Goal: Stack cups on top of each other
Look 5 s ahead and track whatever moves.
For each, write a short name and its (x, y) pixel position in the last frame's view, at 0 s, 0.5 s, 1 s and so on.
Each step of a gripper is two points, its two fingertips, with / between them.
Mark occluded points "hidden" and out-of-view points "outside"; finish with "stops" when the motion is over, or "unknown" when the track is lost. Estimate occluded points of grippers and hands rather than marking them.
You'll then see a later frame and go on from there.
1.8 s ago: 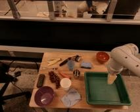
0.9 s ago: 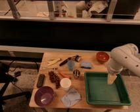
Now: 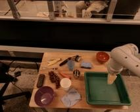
robot's right gripper: (109, 83)/(105, 67) (109, 83)/(105, 67) (109, 83)/(105, 67) (102, 83)/(97, 67) (93, 82)/(88, 66) (91, 82)/(86, 67) (91, 82)/(85, 67) (86, 83)/(80, 68) (83, 82)/(77, 67) (81, 83)/(75, 69) (81, 83)/(75, 69)

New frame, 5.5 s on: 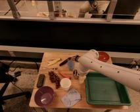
small shiny metal cup: (77, 74) (77, 74) (77, 74) (77, 74) (76, 74) (76, 74) (76, 73) (75, 70) (74, 65) (73, 63) (71, 62)
robot's right gripper: (81, 83)/(75, 69) (81, 84)/(76, 71) (81, 85)/(76, 72) (79, 85)/(75, 72) (78, 83)/(75, 74) (77, 79)/(76, 77) (77, 78)/(77, 77) (75, 75)/(74, 74) (75, 70)/(75, 70) (74, 68)/(74, 67) (72, 67)/(72, 67)

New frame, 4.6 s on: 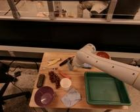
small shiny metal cup: (73, 62) (71, 62) (70, 62) (70, 61) (71, 61) (71, 62) (71, 64) stops
robot's right gripper: (74, 68)/(74, 67) (72, 67)/(71, 66) (71, 66)/(71, 65) (71, 65)/(71, 65) (72, 66)/(71, 63) (74, 70)/(69, 60) stops

